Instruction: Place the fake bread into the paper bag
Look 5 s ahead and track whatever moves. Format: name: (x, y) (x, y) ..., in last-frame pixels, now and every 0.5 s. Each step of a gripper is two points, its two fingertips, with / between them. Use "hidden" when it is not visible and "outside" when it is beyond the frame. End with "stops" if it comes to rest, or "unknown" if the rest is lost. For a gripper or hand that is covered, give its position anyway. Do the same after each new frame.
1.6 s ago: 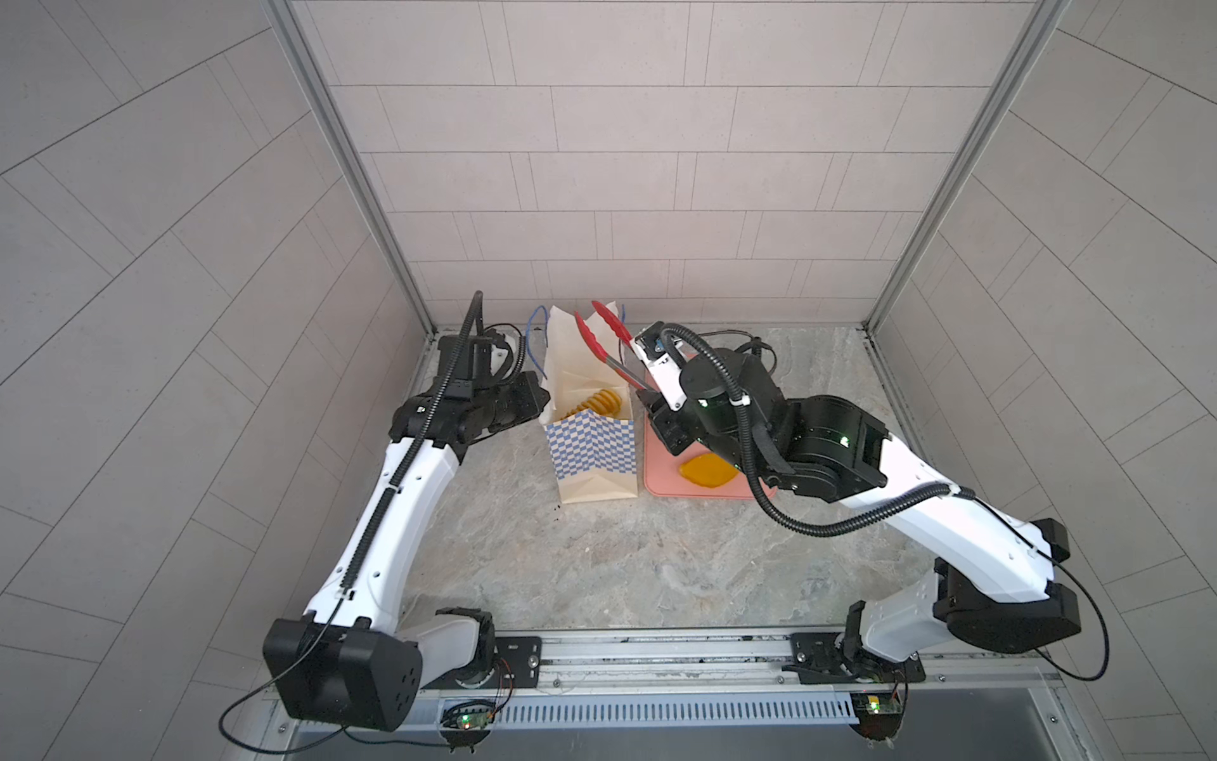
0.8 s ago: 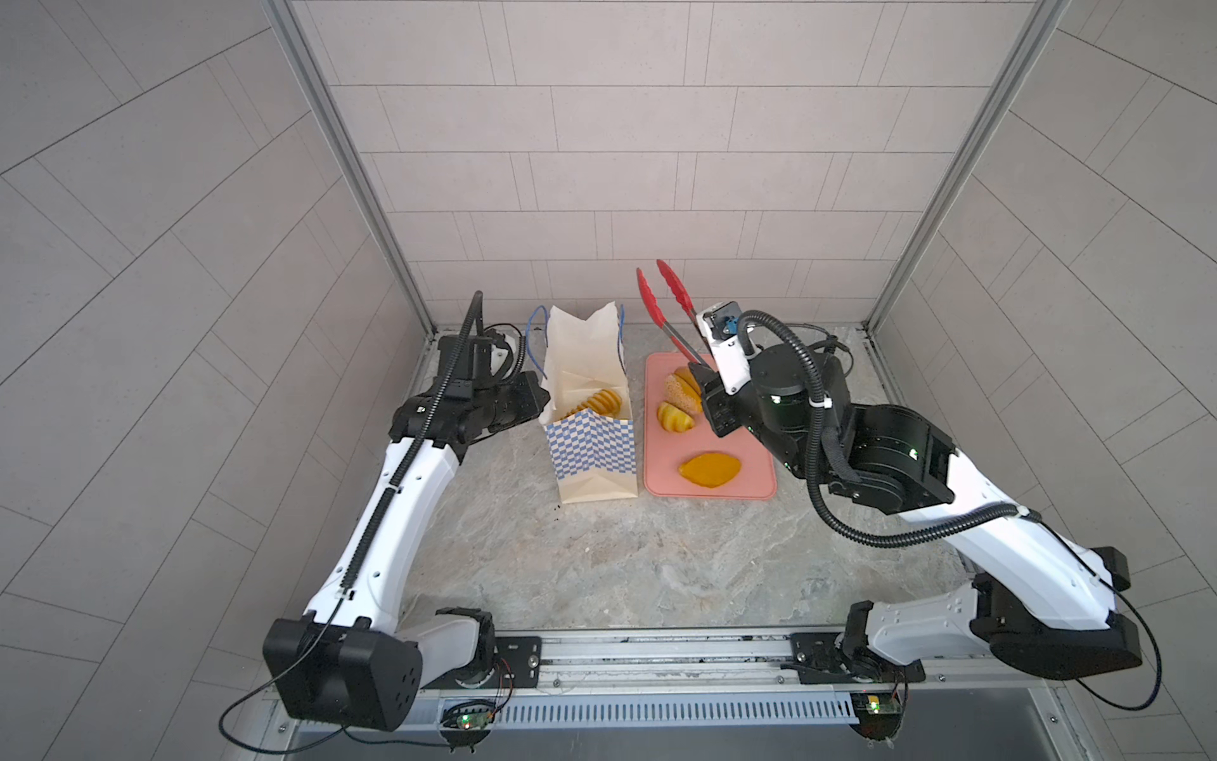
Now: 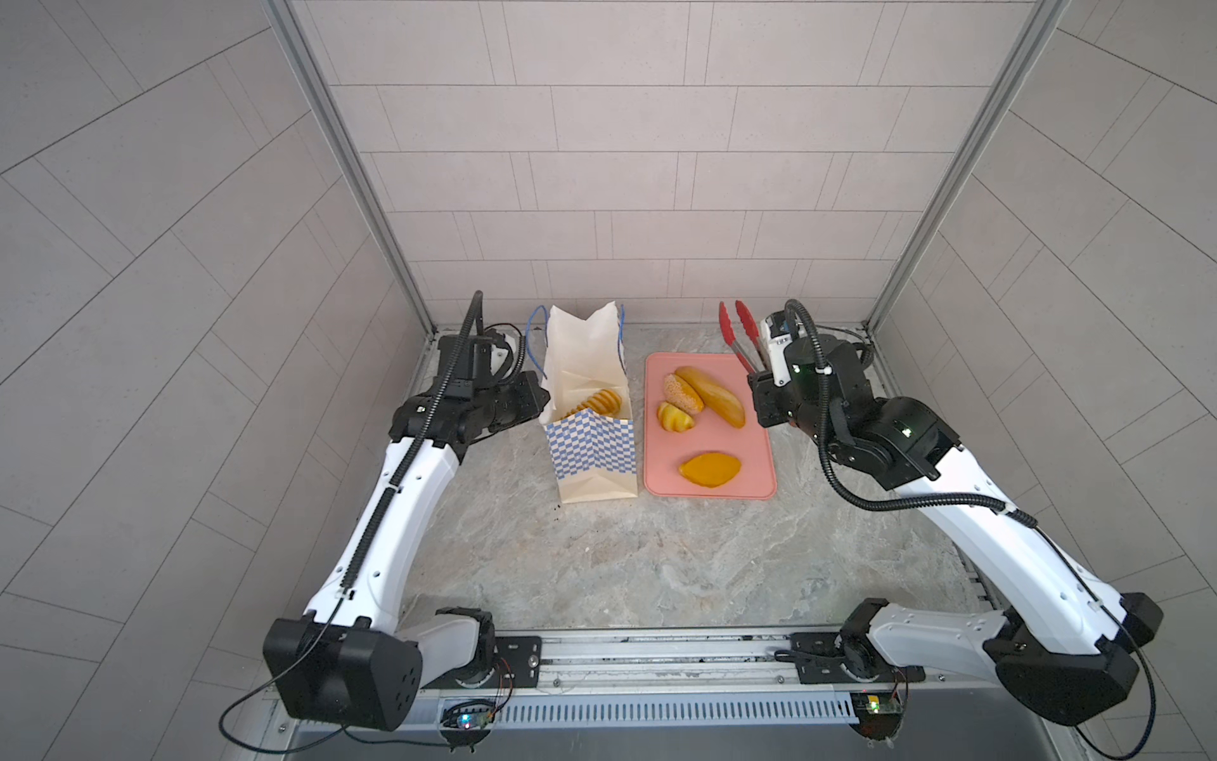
red tongs: (749, 356) (757, 390) (767, 422) (761, 437) (753, 443) (749, 436) (749, 430) (754, 428) (762, 426) (764, 424) (755, 449)
right gripper: (751, 379)/(768, 373) (755, 405)/(772, 399) (762, 428)/(777, 424) (754, 441)/(769, 435) (745, 443)/(760, 437) (743, 435)/(754, 431) (743, 430)/(753, 426) (748, 428)/(758, 424) (757, 427)/(767, 422) (762, 429)/(772, 423) (753, 453)/(763, 447)

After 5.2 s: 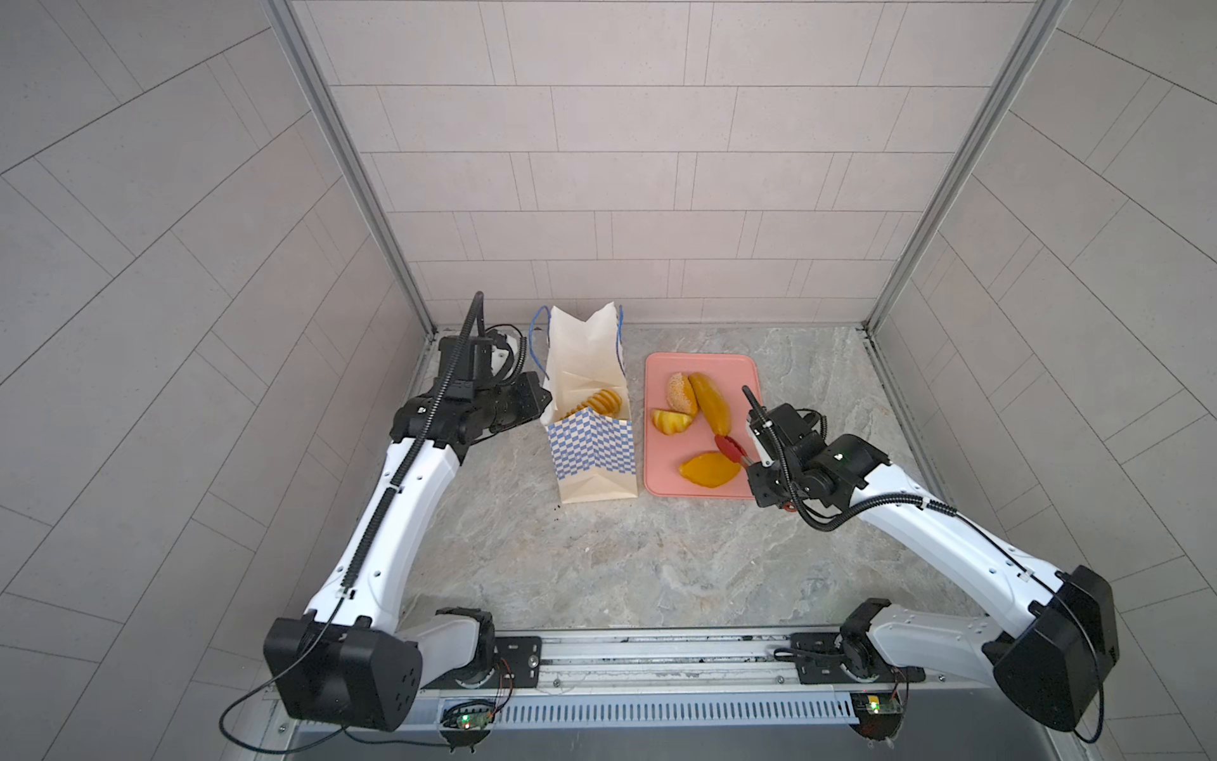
red tongs: (753, 468) (755, 466) (753, 474) (756, 471) (756, 455) (737, 445) (733, 443) (735, 442) (745, 438) (755, 415) (763, 385)
long baguette: (709, 403) (711, 403) (710, 409) (709, 414) (709, 414) (709, 412) (709, 411) (711, 408) (718, 398) (724, 369) (726, 333)
right gripper: (749, 470)/(759, 464) (751, 470)/(761, 464) (749, 478)/(761, 470) (751, 476)/(765, 467) (748, 459)/(763, 450) (730, 445)/(743, 437) (725, 443)/(737, 437) (729, 442)/(740, 436) (740, 438)/(750, 432) (754, 418)/(763, 412) (765, 393)/(776, 386)

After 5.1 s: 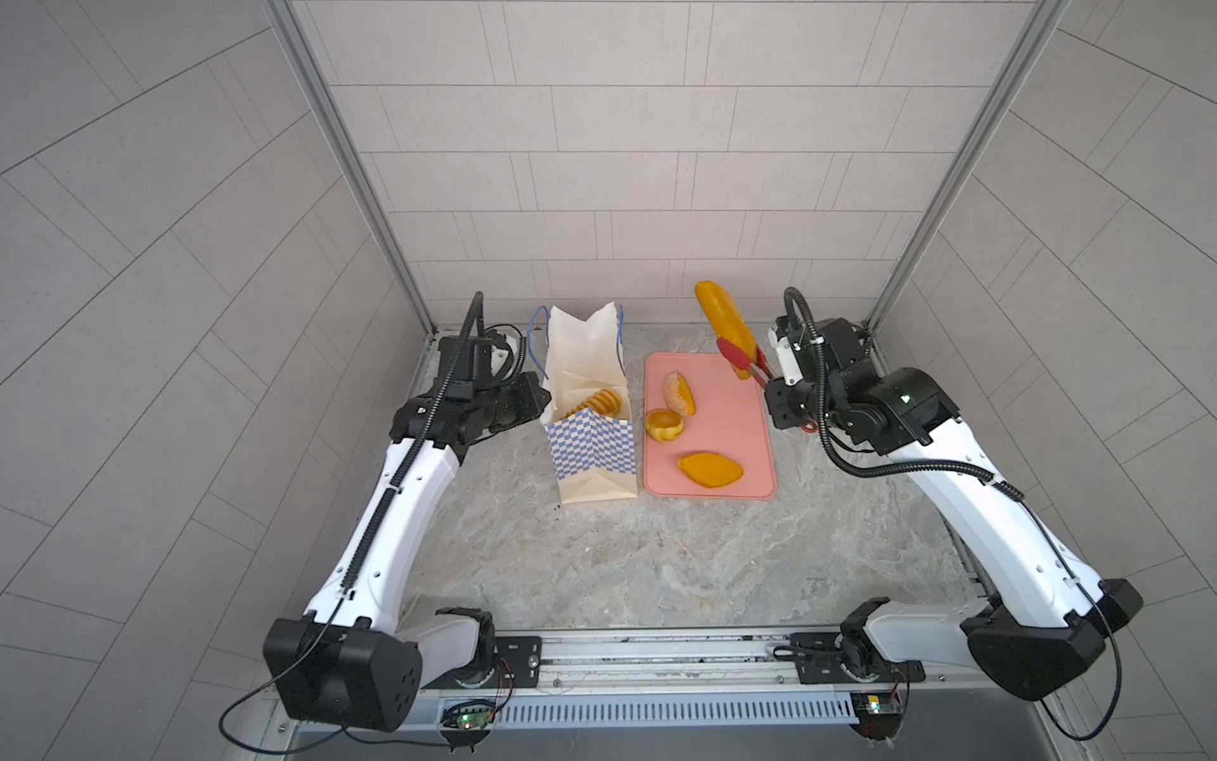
red tongs: (764, 380) (762, 356) (744, 349) (716, 353) (682, 367) (656, 378) (643, 395) (641, 400) (638, 396) (649, 385) (691, 362)
long baguette: (726, 327) (722, 296) (696, 281) (657, 281) (619, 294) (594, 307) (593, 331) (599, 350) (593, 400) (591, 411) (591, 411)
right gripper: (766, 390)/(778, 382) (768, 375)/(782, 367) (752, 371)/(769, 363) (724, 375)/(743, 367) (693, 388)/(709, 379) (666, 400)/(683, 390) (654, 418)/(668, 410) (651, 425)/(667, 415) (646, 423)/(664, 412) (654, 413)/(674, 402) (696, 395)/(718, 386)

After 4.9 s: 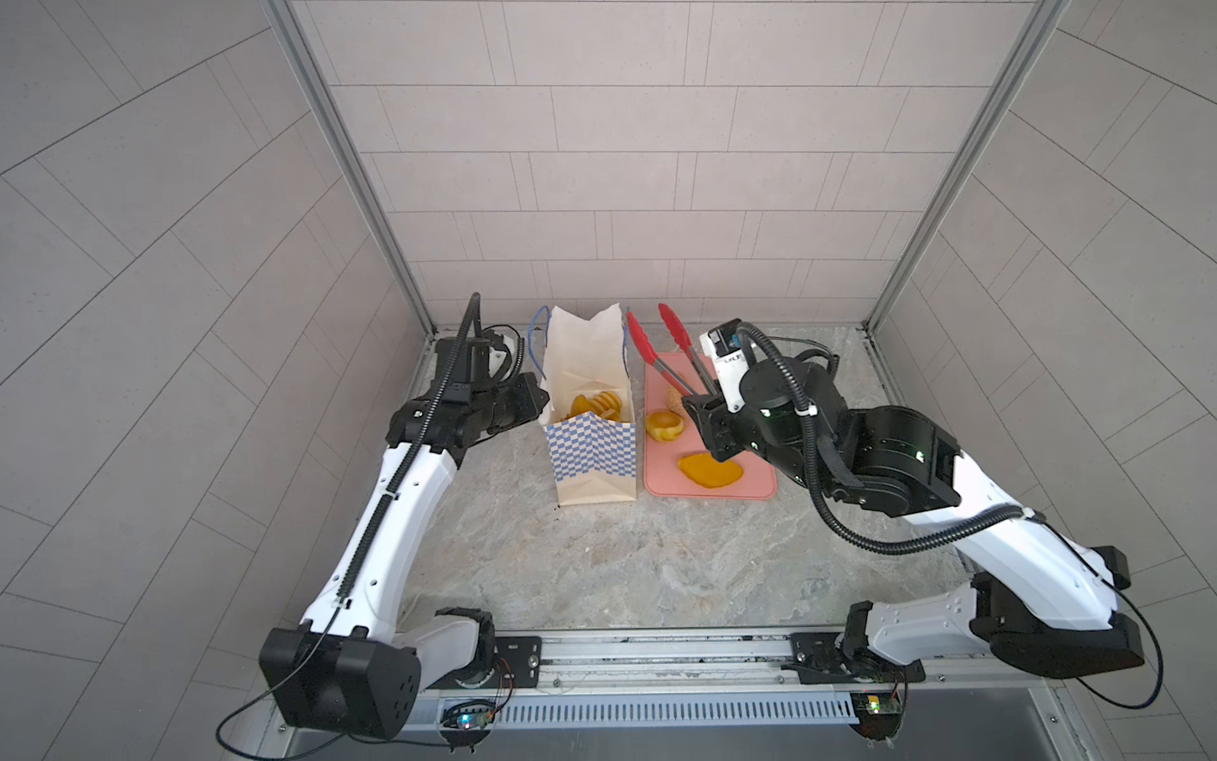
red tongs: (681, 365) (733, 351) (736, 360) (722, 371) (708, 382) (700, 394) (696, 400) (696, 401) (703, 391) (711, 380) (729, 362)
sesame bread roll: (679, 394) (679, 394) (679, 394) (679, 394) (679, 394) (679, 394) (681, 393) (685, 387) (687, 371) (688, 356) (701, 331)
right gripper: (687, 400)/(709, 390) (732, 377)/(755, 369) (733, 375)/(753, 368) (718, 378)/(736, 370) (703, 383)/(720, 377) (692, 392)/(709, 387) (688, 398)/(703, 393) (690, 400)/(702, 394) (699, 390)/(710, 384) (707, 380)/(719, 375) (728, 370)/(739, 363)

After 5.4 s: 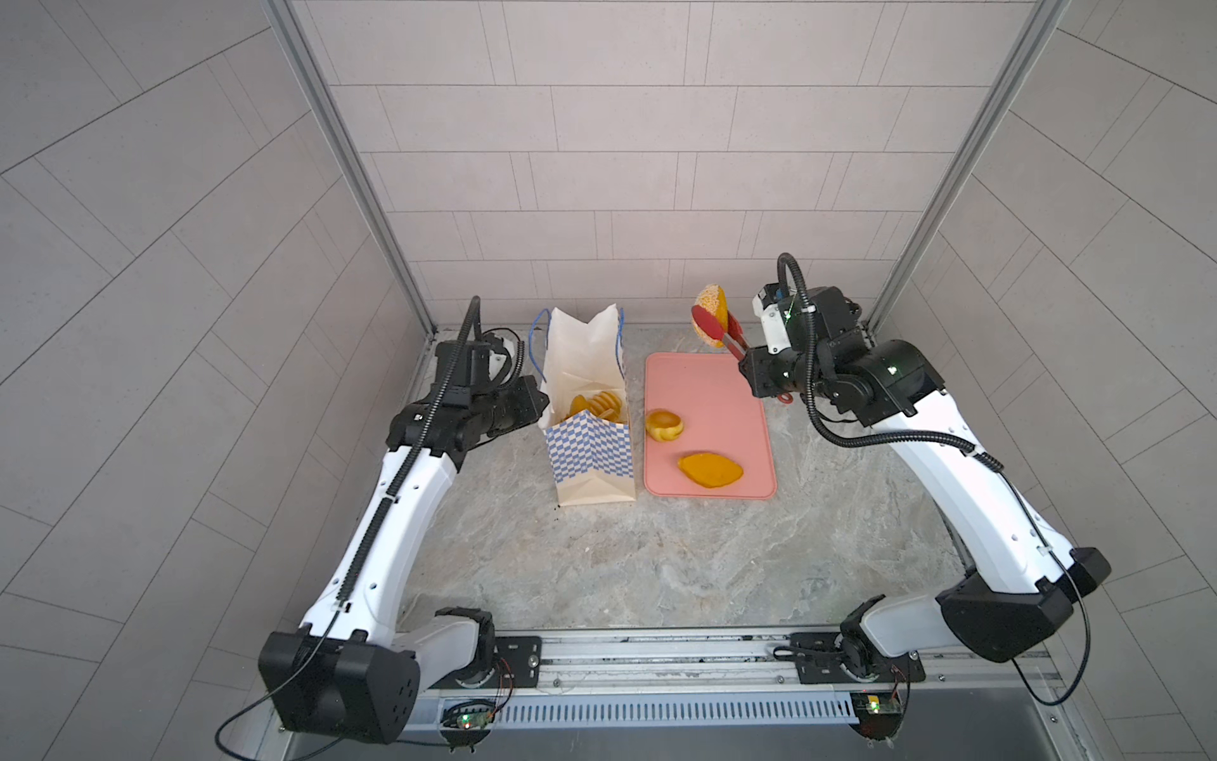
red tongs: (740, 348) (750, 333) (723, 330) (663, 344) (627, 370) (616, 388) (618, 397) (617, 387) (626, 362) (667, 348) (721, 375)
sesame bread roll: (709, 314) (718, 290) (681, 280) (612, 289) (589, 326) (588, 352) (596, 368) (612, 389) stops
right gripper: (742, 361)/(753, 354) (754, 351)/(767, 343) (731, 353)/(747, 345) (677, 370)/(695, 360) (644, 393)/(658, 383) (633, 406)/(646, 397) (631, 415)/(643, 405) (630, 411)/(645, 397) (641, 389)/(658, 379) (675, 374)/(695, 364) (722, 390)/(739, 379)

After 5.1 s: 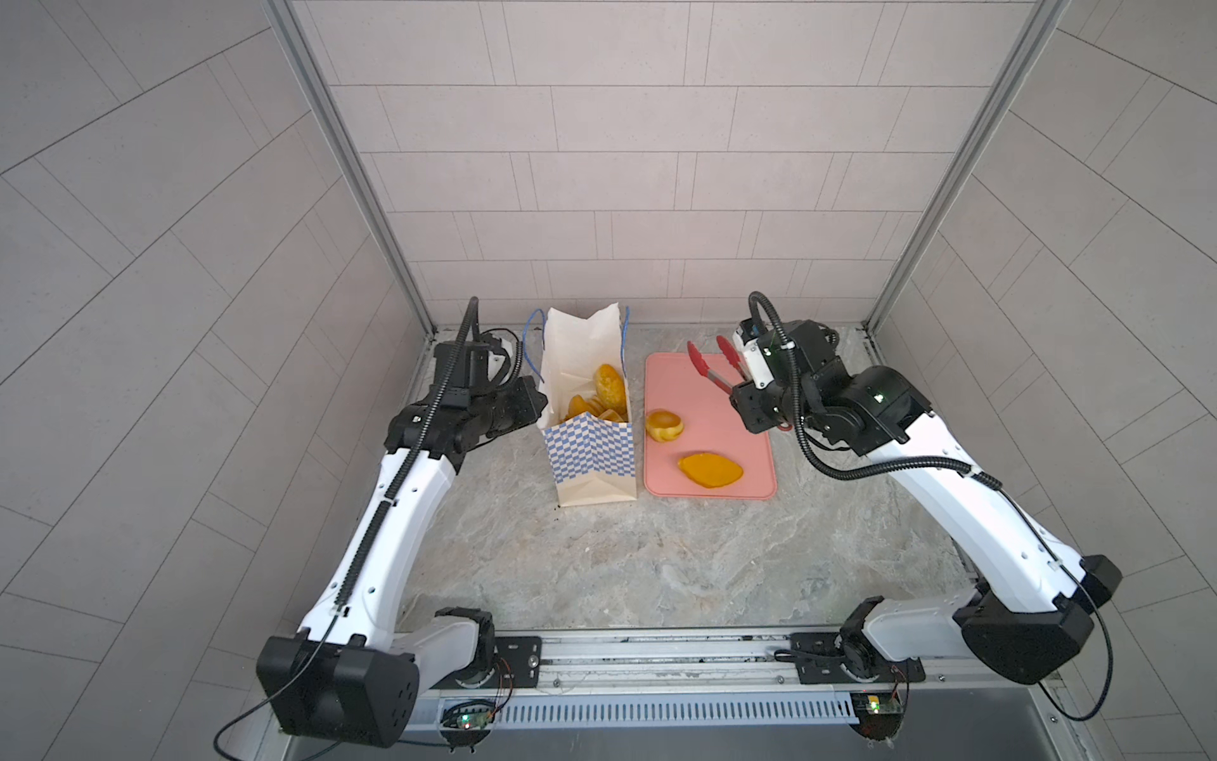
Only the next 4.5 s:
red tongs: (736, 382) (709, 426) (698, 439) (696, 438) (697, 431) (712, 401) (728, 370) (739, 346) (746, 327) (717, 329)
small yellow bun: (664, 424) (664, 424) (664, 424) (663, 424) (664, 417) (676, 378) (687, 339) (693, 305) (694, 273) (654, 272)
right gripper: (734, 394)/(751, 382) (709, 432)/(723, 420) (696, 443)/(709, 432) (694, 441)/(705, 432) (696, 434)/(706, 427) (714, 408)/(725, 400) (732, 382)/(744, 374) (745, 362)/(758, 355) (753, 348)/(769, 341) (729, 354)/(748, 345)

